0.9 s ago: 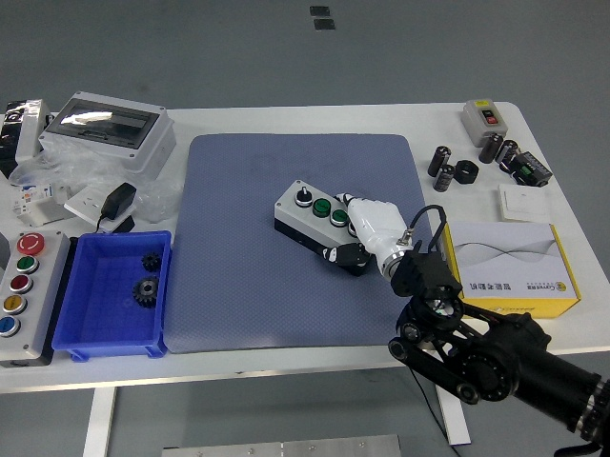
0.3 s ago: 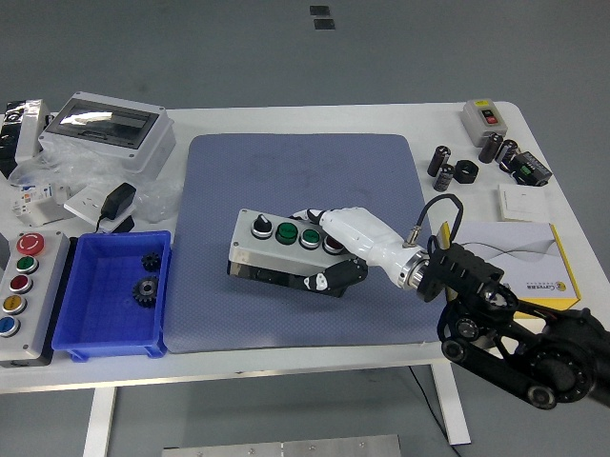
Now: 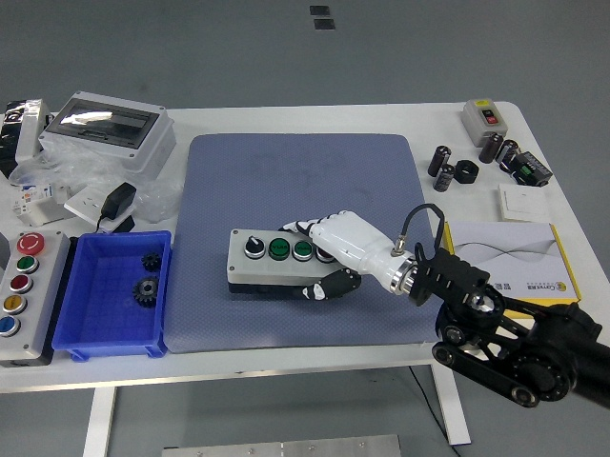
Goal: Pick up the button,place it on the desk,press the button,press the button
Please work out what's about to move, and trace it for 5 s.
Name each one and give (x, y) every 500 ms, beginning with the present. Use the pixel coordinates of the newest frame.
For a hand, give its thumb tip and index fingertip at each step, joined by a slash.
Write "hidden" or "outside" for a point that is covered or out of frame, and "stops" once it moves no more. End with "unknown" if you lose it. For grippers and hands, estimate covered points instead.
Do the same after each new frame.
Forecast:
gray push-button control box: (285, 263) (296, 268) (300, 268) (303, 269) (308, 269) stops
white and black robot hand: (295, 292)/(279, 230) (302, 294)/(289, 236) (305, 293)/(292, 236) (309, 294)/(295, 238) (313, 294)/(299, 238) (317, 290)/(302, 231) (323, 292)/(306, 228) (363, 261)/(353, 189) (364, 284)/(342, 224) (365, 257)/(345, 245) (364, 255)/(345, 248)

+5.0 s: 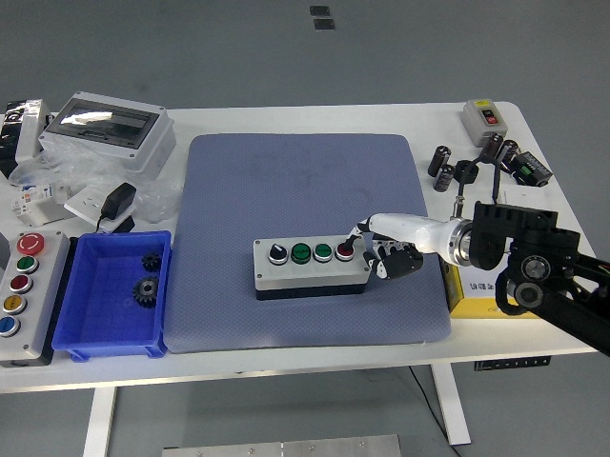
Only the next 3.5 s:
white and black robot hand: (364, 255)/(345, 248) (345, 218)/(321, 207) (381, 174)/(369, 153) (396, 170)/(394, 151) (424, 160)/(415, 142) (433, 158)/(418, 143) (434, 157)/(419, 141) (441, 152)/(419, 139)

